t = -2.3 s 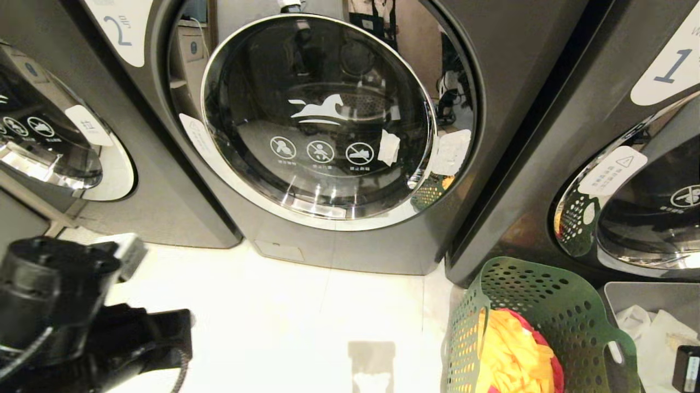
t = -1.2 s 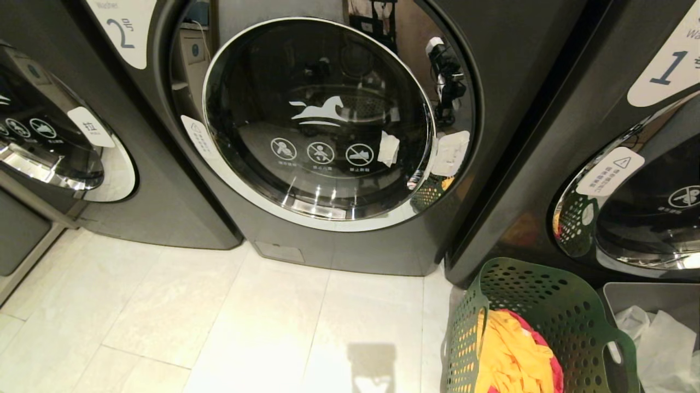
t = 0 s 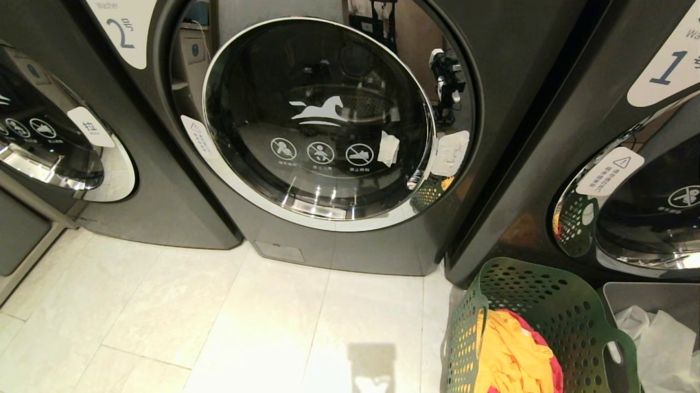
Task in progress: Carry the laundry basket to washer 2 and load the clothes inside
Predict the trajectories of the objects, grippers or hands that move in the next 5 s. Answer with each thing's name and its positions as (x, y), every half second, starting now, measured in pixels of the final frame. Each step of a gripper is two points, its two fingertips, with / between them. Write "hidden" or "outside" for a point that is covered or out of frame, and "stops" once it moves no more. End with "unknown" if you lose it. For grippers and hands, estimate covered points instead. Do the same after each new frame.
round glass washer door with chrome rim: (323, 106) (323, 106) (323, 106) (323, 106) (323, 106) (323, 106) (325, 118) (329, 141) (333, 167) (335, 180) (336, 178)

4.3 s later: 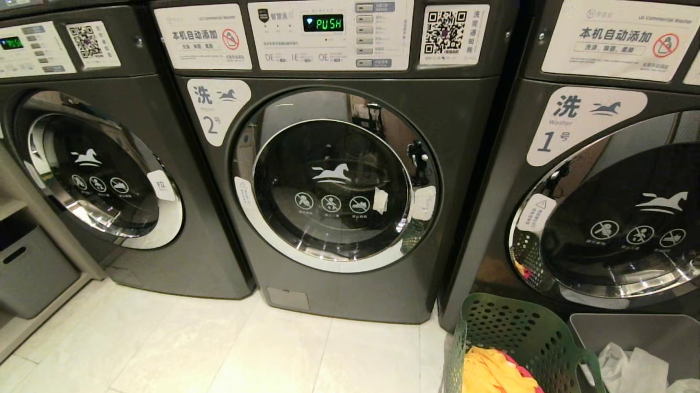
round glass washer door with chrome rim: (335, 181) (336, 179) (337, 176) (338, 175) (338, 175) (323, 176) (250, 184) (177, 193) (128, 198) (115, 200) (114, 200)

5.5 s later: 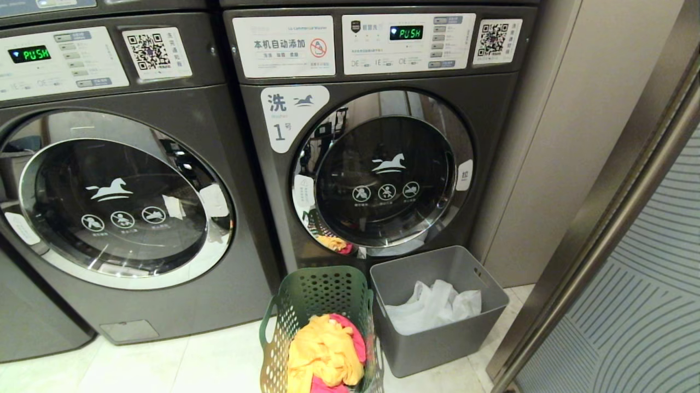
round glass washer door with chrome rim: (114, 200) (107, 193) (97, 200) (86, 209) stops
left gripper: outside outside outside outside outside outside outside (104, 267)/(99, 261) (150, 232)/(141, 227) (168, 245)/(141, 231) (184, 237)/(154, 223)

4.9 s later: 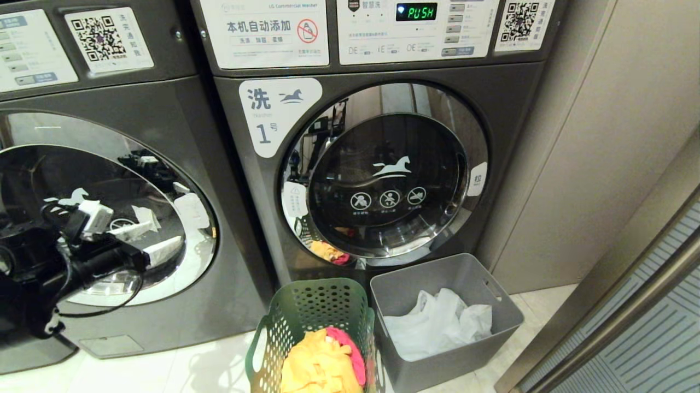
left gripper: (182, 239)/(152, 225) (190, 230)/(161, 218) (193, 226)/(166, 215) (198, 225)/(171, 215) (203, 225)/(176, 215) (209, 225)/(182, 215) (211, 225)/(183, 215) (209, 226)/(181, 216) (200, 229)/(174, 217) (184, 233)/(160, 220) (168, 238)/(145, 223)

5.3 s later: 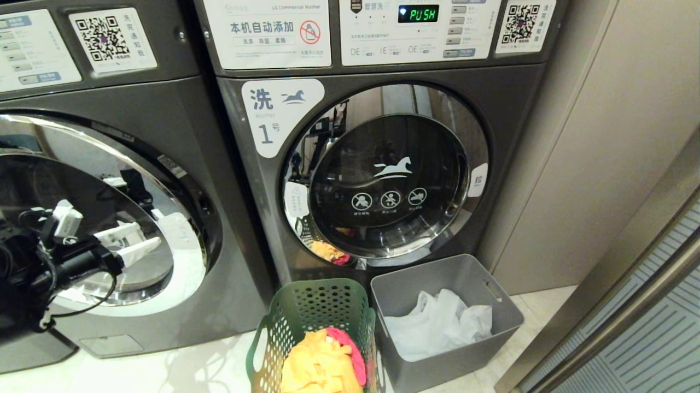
round glass washer door with chrome rim: (77, 215) (64, 228) (48, 258) (28, 298) (14, 316) (5, 327) (2, 331) (0, 336) hidden hidden hidden
left gripper: (160, 240)/(138, 225) (137, 229)/(112, 214) outside outside outside outside outside outside outside outside outside

